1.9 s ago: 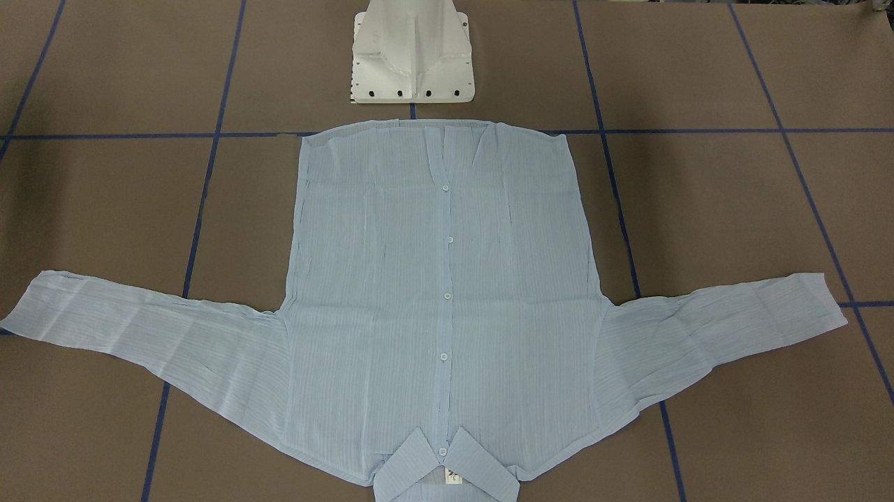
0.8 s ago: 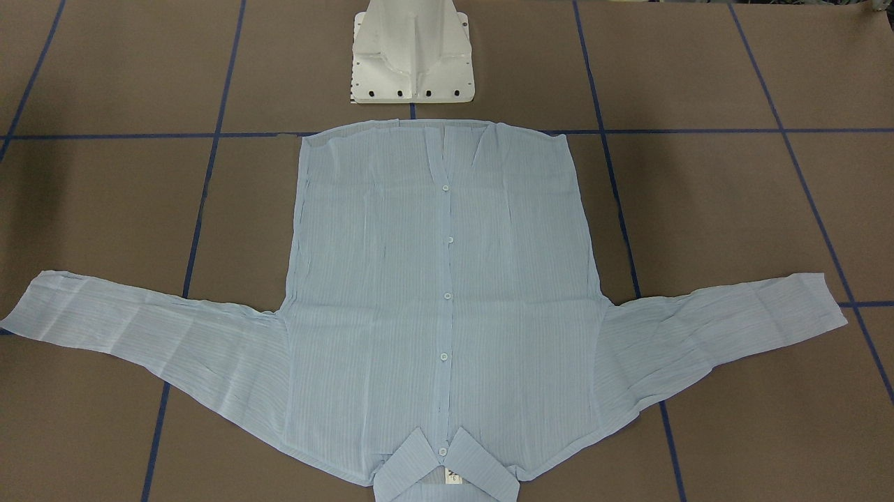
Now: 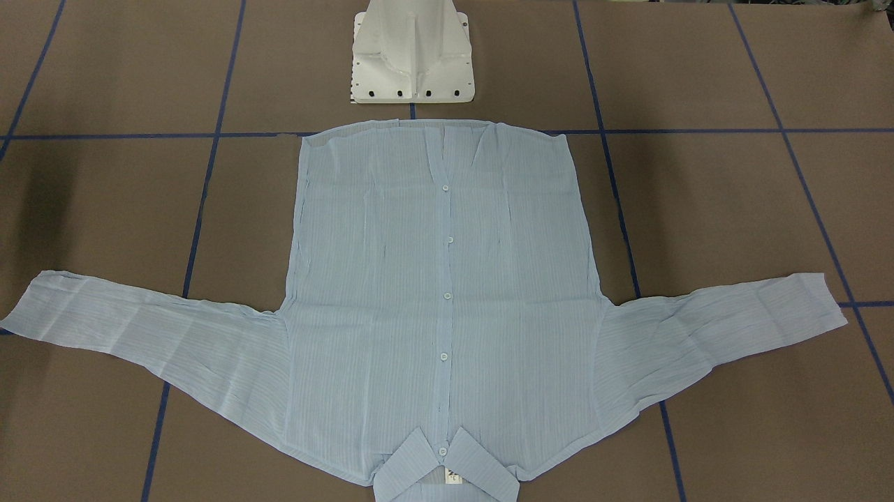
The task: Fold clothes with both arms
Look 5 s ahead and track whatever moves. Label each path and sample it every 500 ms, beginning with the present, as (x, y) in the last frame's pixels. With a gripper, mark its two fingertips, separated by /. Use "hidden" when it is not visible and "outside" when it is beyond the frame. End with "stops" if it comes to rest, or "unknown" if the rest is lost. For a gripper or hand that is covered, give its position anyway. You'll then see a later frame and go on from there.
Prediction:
light blue button-up shirt: (437, 318) (437, 318) (437, 318) (437, 318) (437, 318) (437, 318) (438, 318) (438, 318) (441, 318) (449, 318) (457, 318)
robot's right gripper: outside (27, 312)/outside (34, 316)/outside (34, 321)/outside (33, 319)/outside (32, 317)/outside (20, 322)/(12, 324) (22, 323)/(21, 323) (28, 317)/(27, 317) (90, 323)/(90, 323) (250, 324)/(249, 324)

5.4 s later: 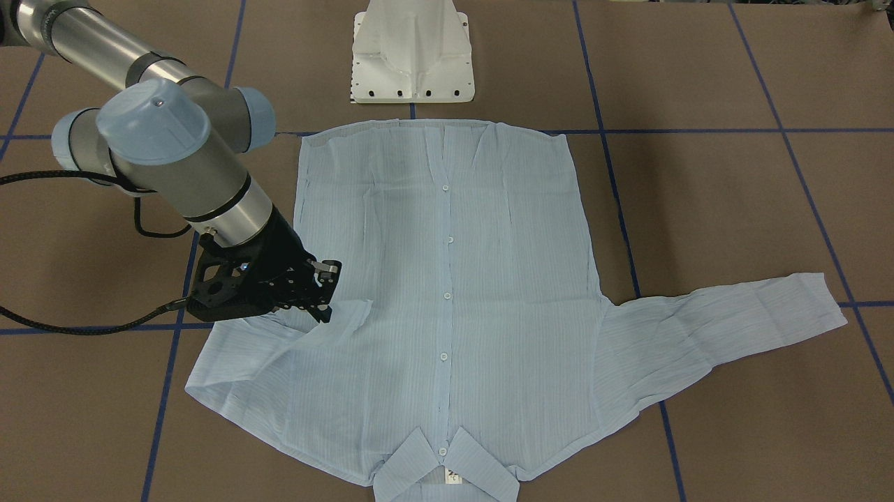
robot's left gripper: outside outside outside outside outside outside outside (886, 266)/(854, 275) (846, 277)/(820, 289) (828, 280)/(805, 290) (827, 277)/(806, 286)
robot's right gripper: (326, 318)/(325, 318) (427, 302)/(427, 303) (496, 295)/(495, 295) (506, 306)/(505, 306) (537, 317)/(525, 320) (561, 308)/(505, 322) (490, 297)/(430, 304) (366, 264)/(304, 272) (324, 253)/(260, 262) stops

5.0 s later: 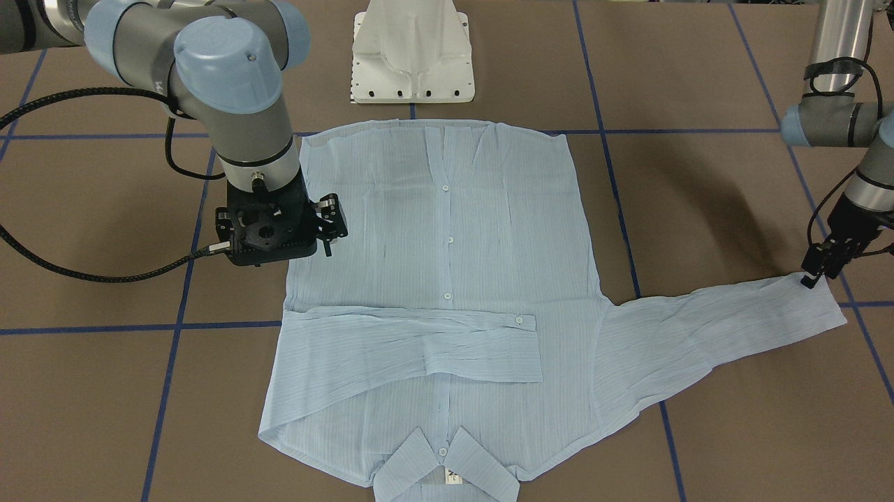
light blue button-up shirt: (472, 315) (473, 315) (474, 315) (474, 315) (472, 315) (469, 315) (463, 315) (453, 313) (443, 312) stops
robot's left gripper: (827, 278)/(805, 286) (827, 275)/(808, 283) (820, 278)/(808, 282) (819, 279)/(811, 281) (813, 281)/(812, 281) (800, 287)/(799, 287) (743, 320)/(743, 320) (574, 306)/(573, 306) (471, 266)/(470, 267) (431, 247)/(430, 247) (408, 265)/(408, 265)
robot's right gripper: (325, 252)/(261, 261) (325, 251)/(262, 261) (323, 251)/(259, 260) (320, 249)/(257, 258) (320, 246)/(257, 255) (300, 232)/(237, 241) (265, 220)/(203, 227) (222, 207)/(160, 212) (205, 203)/(143, 208) stops

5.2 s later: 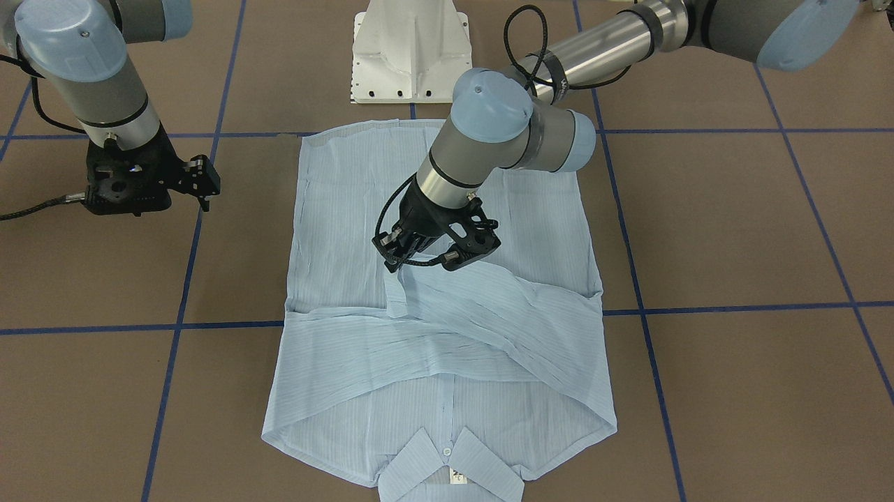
robot's left gripper: (392, 269)/(391, 269) (375, 268)/(374, 268) (383, 256)/(355, 262) (435, 229)/(391, 233) (505, 203)/(463, 205) (541, 203)/(499, 206) (546, 203)/(504, 205) stops
robot's right gripper: (205, 207)/(143, 212) (207, 210)/(145, 214) (209, 212)/(148, 216) (233, 209)/(174, 213) (296, 179)/(245, 182) (327, 150)/(280, 152) (319, 143)/(274, 144) (318, 143)/(276, 144) (316, 143)/(285, 143) stops

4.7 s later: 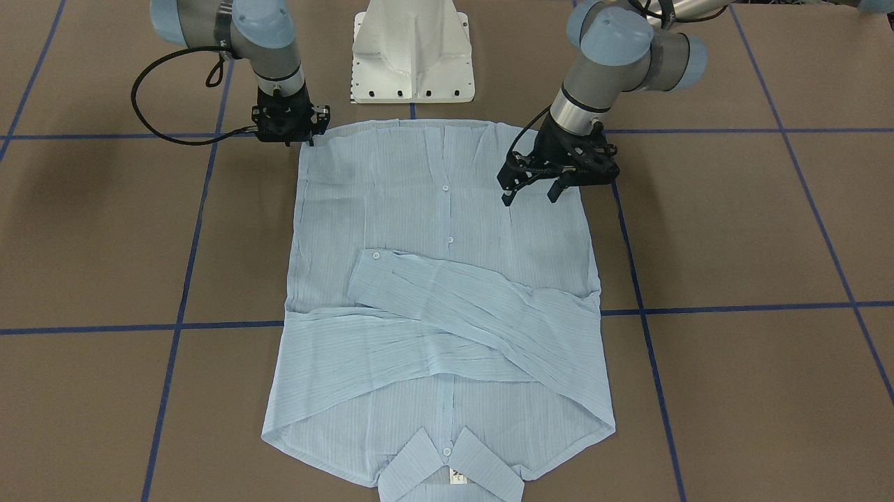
robot's left gripper: (548, 202)/(506, 204) (549, 202)/(507, 205) (551, 202)/(509, 205) (553, 202)/(511, 206) (577, 193)/(536, 198) (589, 174)/(550, 180) (575, 158)/(540, 164) (571, 152)/(539, 157) (568, 145)/(538, 150) (567, 146)/(541, 150) (564, 148)/(552, 150)
robot's right gripper: (311, 144)/(289, 144) (310, 146)/(287, 147) (309, 148)/(290, 148) (302, 147)/(302, 147) (312, 140)/(312, 140) stops

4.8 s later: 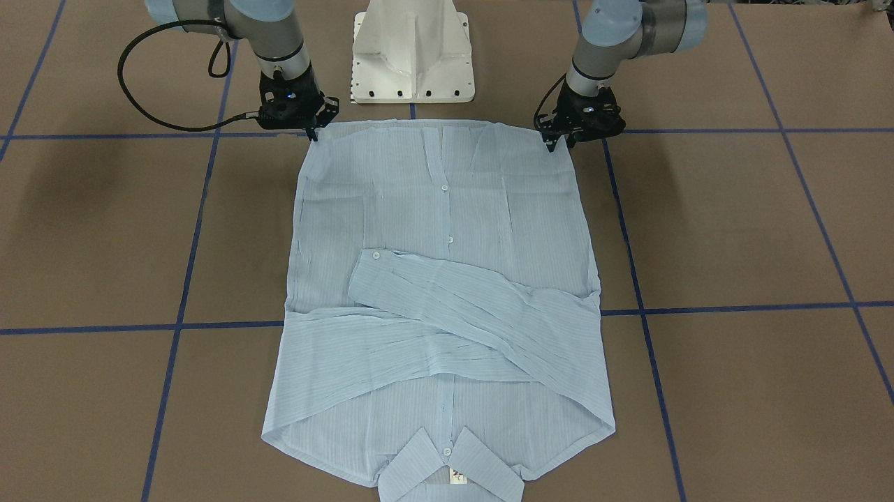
light blue button-up shirt: (440, 312) (440, 312) (440, 311) (440, 309) (440, 307) (440, 310) (441, 319) (441, 324) (440, 331) (441, 345) (441, 358)
robot's left gripper: (568, 146)/(548, 150) (562, 147)/(552, 149) (560, 149)/(559, 149) (568, 135)/(568, 135) (568, 137)/(568, 137) (568, 140)/(568, 140) (569, 140)/(568, 140) (571, 147)/(571, 147) (596, 172)/(596, 172) (600, 224)/(600, 224) (617, 285)/(617, 285)
robot's right gripper: (314, 139)/(314, 139) (313, 140)/(313, 140) (313, 141)/(312, 141) (308, 144)/(307, 144) (302, 147)/(301, 147) (294, 153)/(293, 153) (288, 156)/(288, 156) (280, 161)/(280, 161) (273, 180)/(273, 180) (268, 219)/(268, 219) (272, 283)/(272, 283)

